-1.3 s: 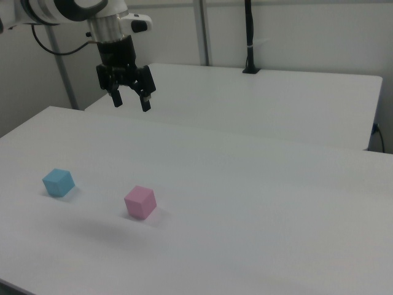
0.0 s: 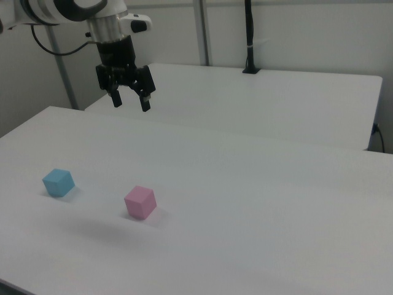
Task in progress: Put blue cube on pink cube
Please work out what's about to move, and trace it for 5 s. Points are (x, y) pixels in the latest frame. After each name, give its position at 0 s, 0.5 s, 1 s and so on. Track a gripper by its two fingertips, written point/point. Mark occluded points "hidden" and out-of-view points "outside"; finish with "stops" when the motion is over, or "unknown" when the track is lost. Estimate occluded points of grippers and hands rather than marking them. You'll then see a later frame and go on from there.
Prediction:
blue cube: (58, 183) (58, 183) (58, 183) (58, 183) (58, 183) (58, 183) (57, 183) (53, 165) (48, 140) (52, 125) (81, 135)
gripper: (146, 110)/(120, 107) (119, 106)/(92, 103) (60, 107)/(35, 104) (39, 120)/(16, 117) (59, 160)/(38, 156) (65, 177)/(45, 173) (66, 183)/(47, 179) (64, 183)/(51, 181) (54, 152)/(40, 150) (57, 121)/(42, 120) (111, 129)/(96, 127)

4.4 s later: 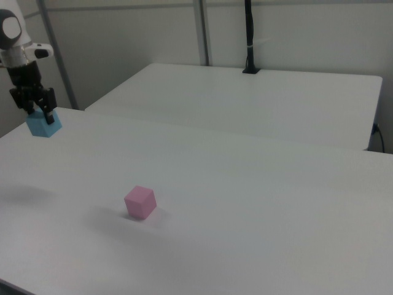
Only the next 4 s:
blue cube: (44, 122) (73, 132) (103, 142) (124, 157) (134, 177) (135, 183) stops
gripper: (51, 124)/(36, 122) (94, 125)/(79, 123) (127, 139)/(112, 136) (135, 164)/(119, 160) (143, 181)/(128, 178) (145, 183)/(126, 179) (148, 181)/(124, 176) (135, 142)/(110, 139) (119, 107)/(94, 105)

